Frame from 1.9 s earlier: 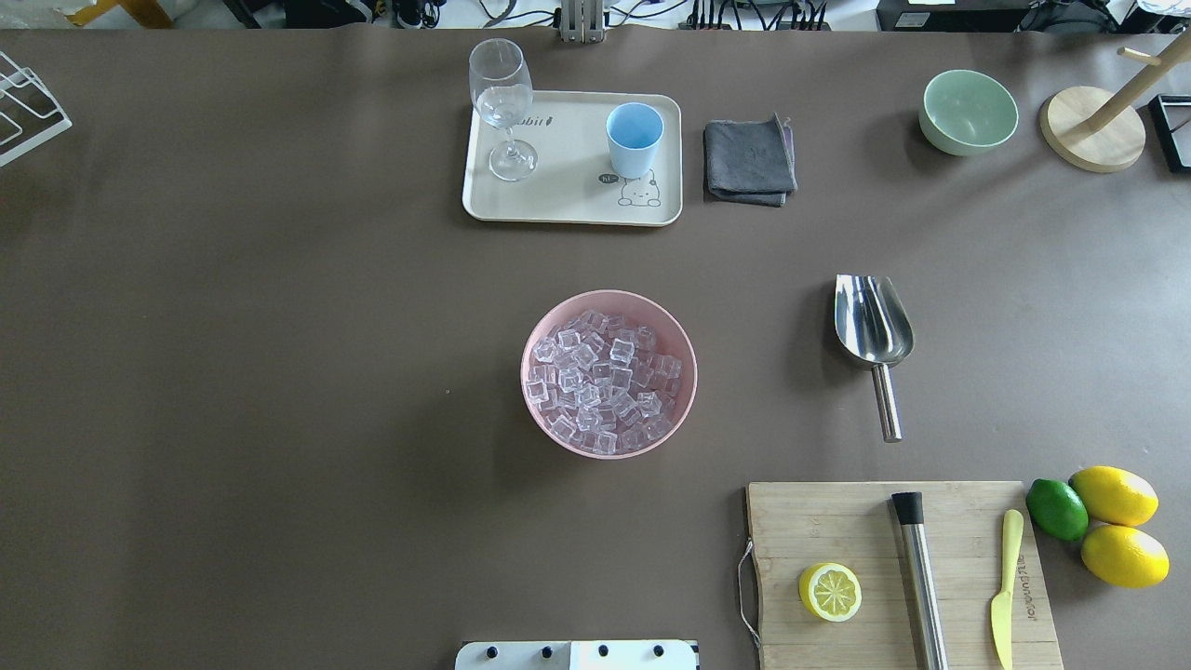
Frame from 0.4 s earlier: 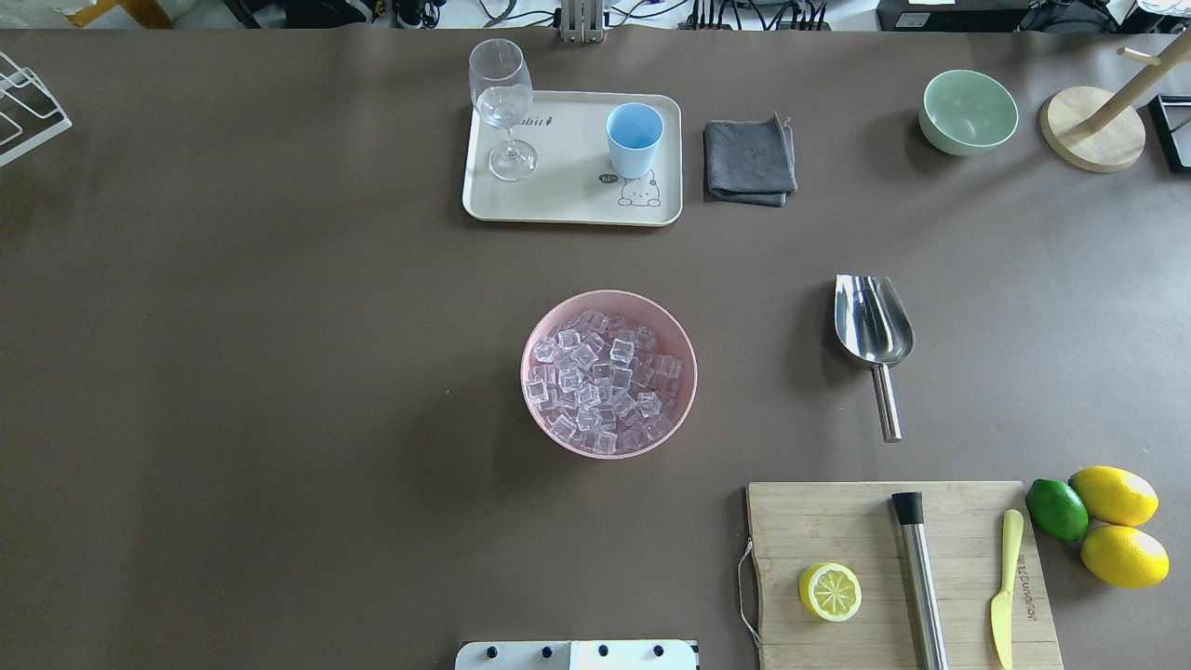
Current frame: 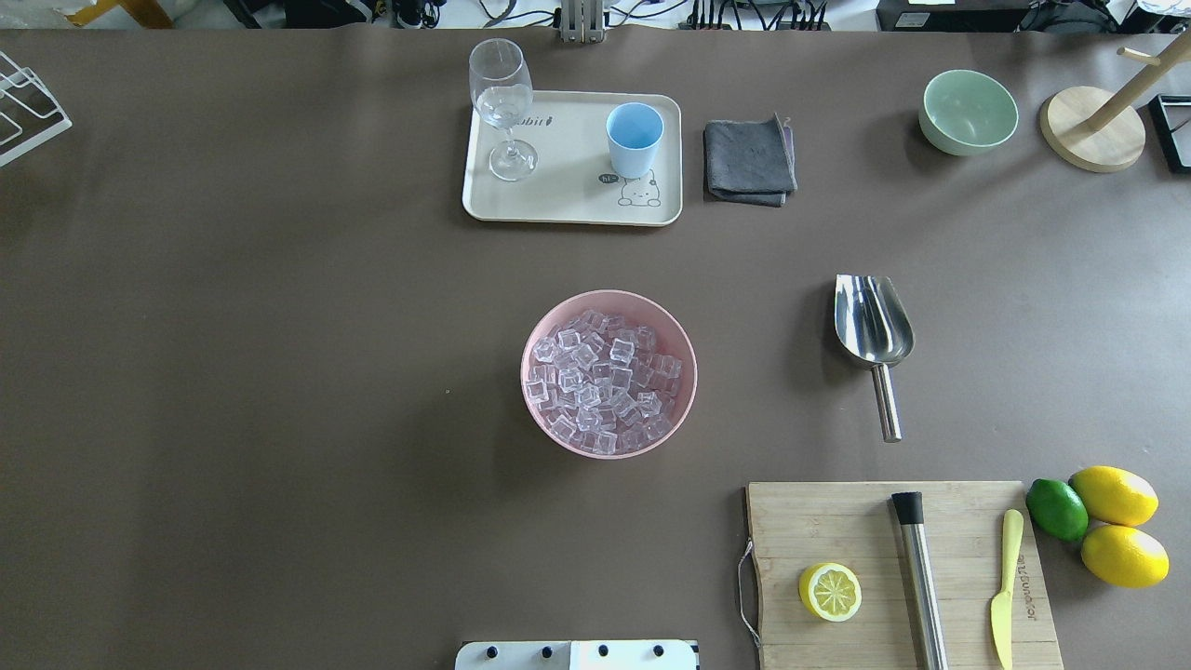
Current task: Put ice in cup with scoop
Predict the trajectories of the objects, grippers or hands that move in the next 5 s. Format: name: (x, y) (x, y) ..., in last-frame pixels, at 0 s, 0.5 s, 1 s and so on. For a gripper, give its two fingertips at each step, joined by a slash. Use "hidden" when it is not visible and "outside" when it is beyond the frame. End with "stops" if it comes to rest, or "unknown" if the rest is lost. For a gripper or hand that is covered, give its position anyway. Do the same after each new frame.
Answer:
robot's left gripper: outside outside outside outside outside outside outside/(12, 319) (128, 247)/(138, 314) (242, 281)/(241, 352) (357, 302)/(351, 372) (443, 322)/(439, 393)
robot's right gripper: outside outside outside (1057, 302)/(1132, 298) (928, 335)/(1004, 334) (885, 384)/(960, 380) (853, 414)/(925, 411) (844, 417)/(911, 414) (850, 420)/(901, 418) (867, 422)/(884, 422) (869, 425)/(886, 424)

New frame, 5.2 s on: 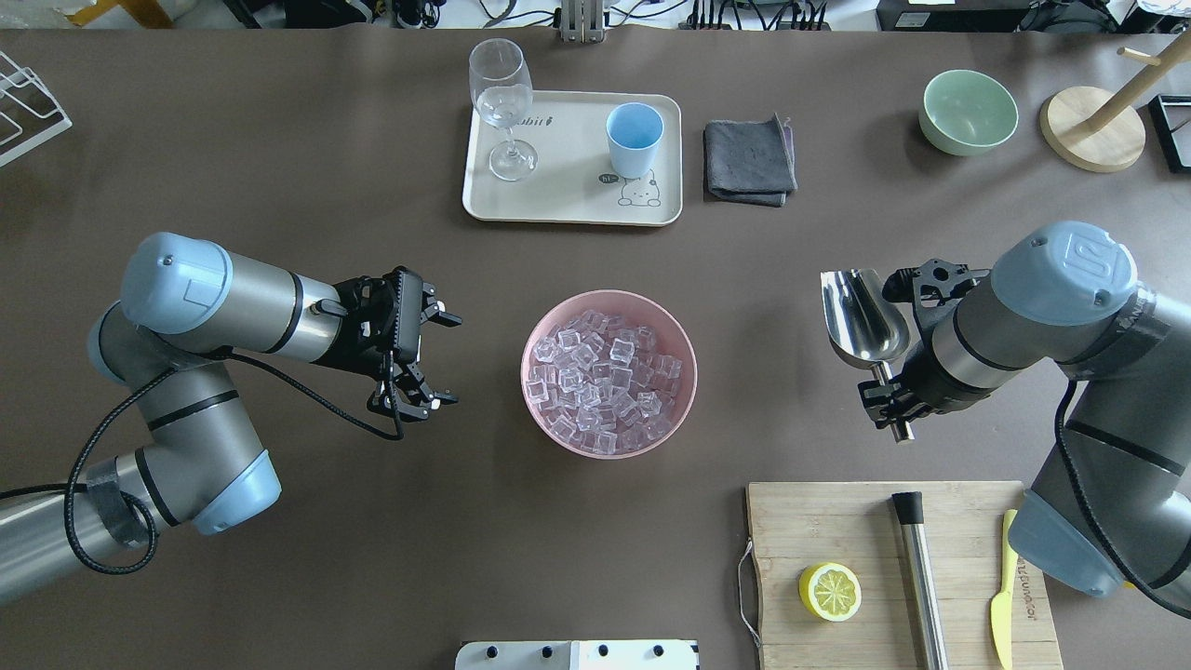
metal scoop: (869, 335) (898, 301) (927, 267) (935, 257) (865, 313) (769, 349) (723, 361) (713, 363) (700, 367) (687, 371) (676, 375)
robot's left gripper: (459, 327)/(454, 397) (472, 336)/(466, 406) (473, 333)/(468, 403) (478, 331)/(473, 401) (479, 333)/(474, 403) (468, 356)/(460, 429) (452, 375)/(446, 447) stops
robot's right gripper: (876, 423)/(893, 422) (956, 359)/(973, 352) (1005, 326)/(1020, 314) (1026, 337)/(1040, 321) (973, 376)/(986, 357) (873, 381)/(884, 360) (817, 384)/(826, 362) (828, 373)/(832, 349) (806, 386)/(810, 364) (781, 385)/(786, 364) (765, 393)/(769, 373)

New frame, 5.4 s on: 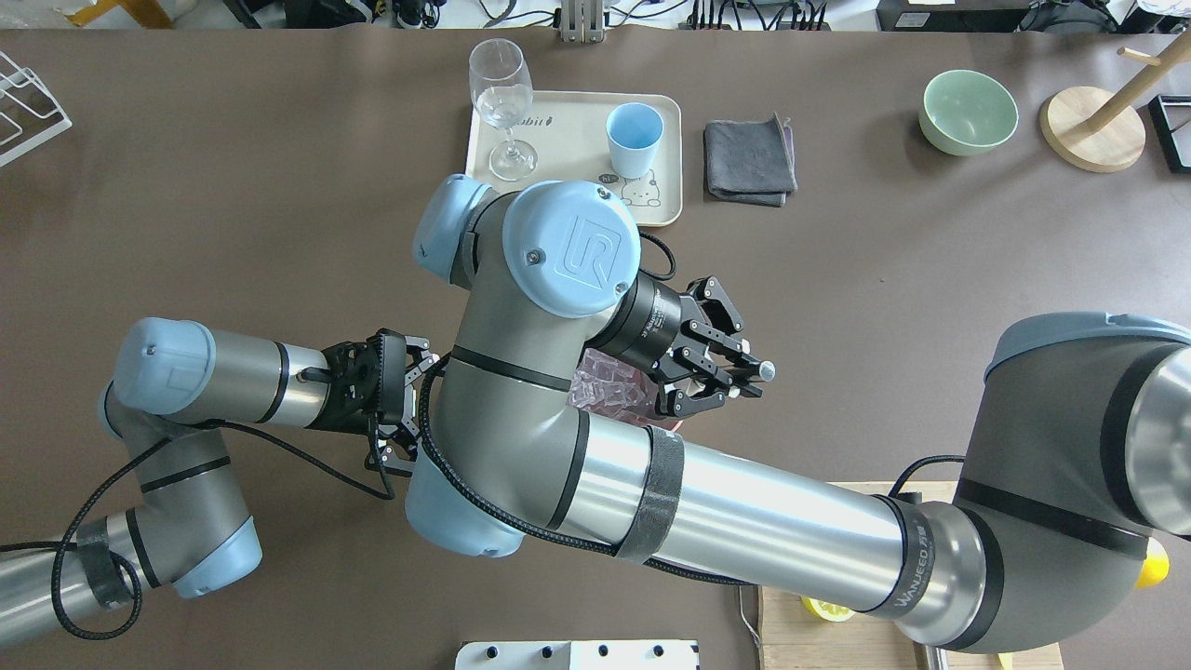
metal scoop: (666, 378) (661, 383) (657, 389) (655, 395) (652, 397) (648, 399) (640, 403) (634, 403) (636, 398) (643, 392) (648, 382)
robot's left gripper: (458, 377)/(455, 448) (467, 364)/(470, 434) (484, 351)/(491, 422) (494, 334)/(506, 404) (497, 330)/(511, 400) (504, 328)/(517, 399) (515, 333)/(528, 405) (516, 333)/(529, 404) (511, 330)/(525, 402) (505, 328)/(519, 401) (490, 333)/(504, 406)
robot's right gripper: (756, 394)/(760, 375) (748, 392)/(752, 373) (773, 400)/(776, 382) (777, 404)/(779, 386) (781, 408)/(783, 390) (774, 412)/(776, 394) (760, 417)/(762, 399) (749, 422)/(751, 404) (748, 422)/(750, 404) (750, 419)/(751, 401) (756, 407)/(757, 389)

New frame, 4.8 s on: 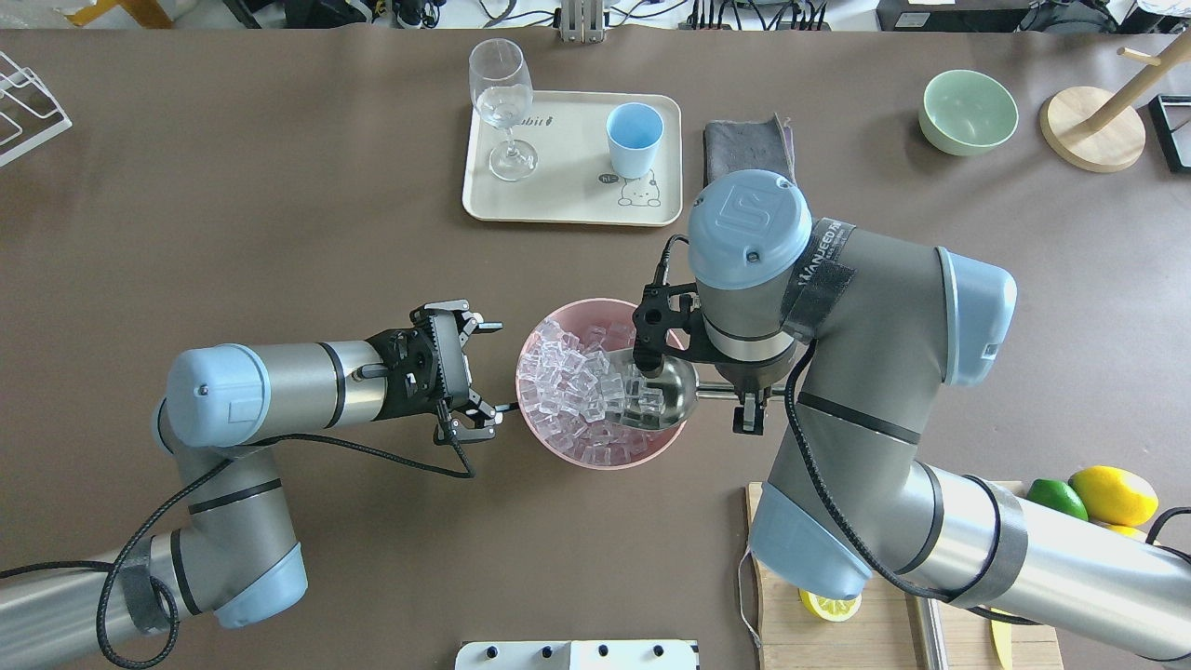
metal scoop: (646, 389) (651, 375) (653, 369) (650, 364) (647, 360) (643, 357) (635, 345) (625, 329) (621, 305) (639, 260) (691, 198)
small batch of clear ice cubes: (594, 383) (604, 373) (608, 367) (607, 362) (603, 358) (599, 355) (596, 341) (594, 323) (597, 296) (623, 253) (676, 191)
robot's left gripper: (502, 330)/(516, 402) (483, 335)/(497, 409) (481, 336)/(495, 410) (480, 334)/(494, 408) (475, 325)/(490, 399) (432, 304)/(450, 377) (376, 270)/(397, 341) (259, 245)/(282, 313) (94, 238)/(124, 297) outside/(4, 295) outside
robot's right gripper: (753, 412)/(754, 394) (759, 401)/(761, 383) (760, 395)/(761, 378) (755, 392)/(755, 375) (748, 389)/(748, 372) (739, 389)/(739, 372) (730, 383)/(730, 366) (718, 372)/(719, 355) (709, 359)/(711, 342) (715, 333)/(719, 317) (753, 286)/(762, 274)

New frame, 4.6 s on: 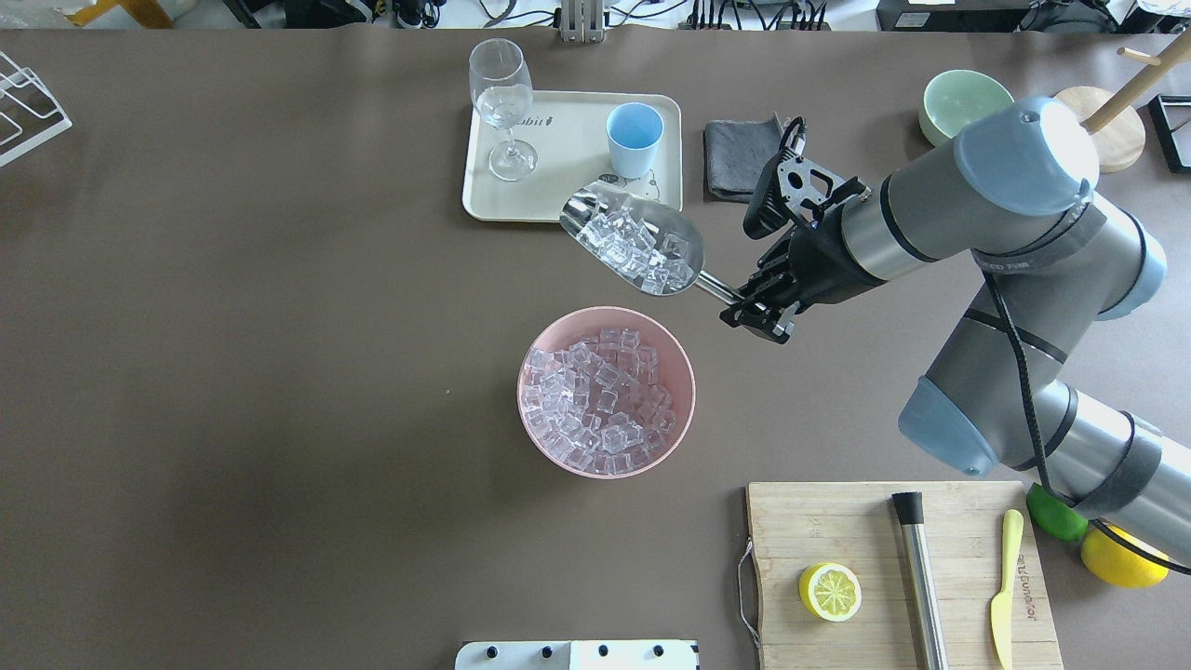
metal scoop: (646, 247) (707, 181) (736, 148) (722, 137) (700, 132) (692, 129) (693, 128) (694, 128) (697, 130) (753, 164) (850, 205)
small batch of clear ice cubes: (631, 240) (692, 173) (724, 135) (710, 124) hidden hidden (635, 136) stops
robot's right gripper: (725, 320)/(730, 305) (760, 275)/(770, 264) (766, 233)/(782, 227) (755, 221)/(772, 215) (730, 213)/(746, 205) (720, 206)/(737, 197) (737, 192)/(754, 183) (736, 190)/(753, 182) (737, 192)/(754, 183) (788, 228)/(805, 219) (894, 293)/(912, 285)

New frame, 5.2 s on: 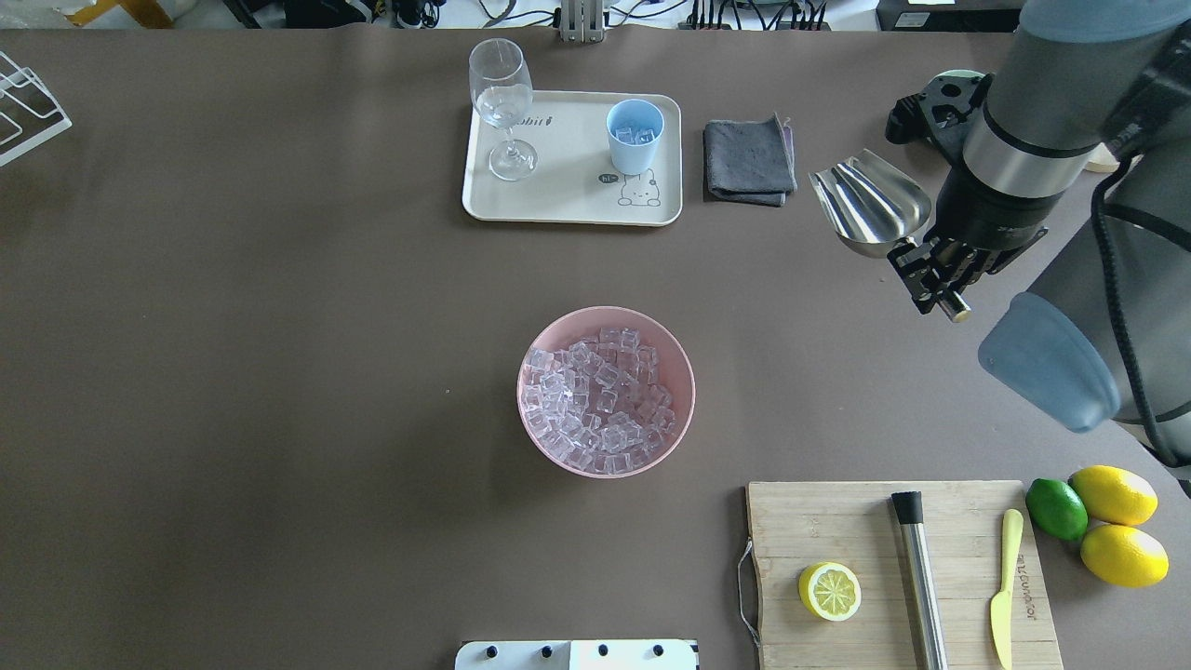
metal scoop: (884, 218) (930, 233) (939, 263) (898, 303) (891, 323) (887, 332) stops
robot's right gripper: (918, 308)/(938, 302) (955, 327)/(975, 324) (941, 351)/(959, 353) (889, 387)/(905, 389) (885, 409)/(900, 411) (881, 414)/(896, 415) (875, 415)/(906, 417) (864, 412)/(928, 416) (864, 407)/(930, 406) (898, 386)/(972, 373) (1018, 350)/(1095, 336)

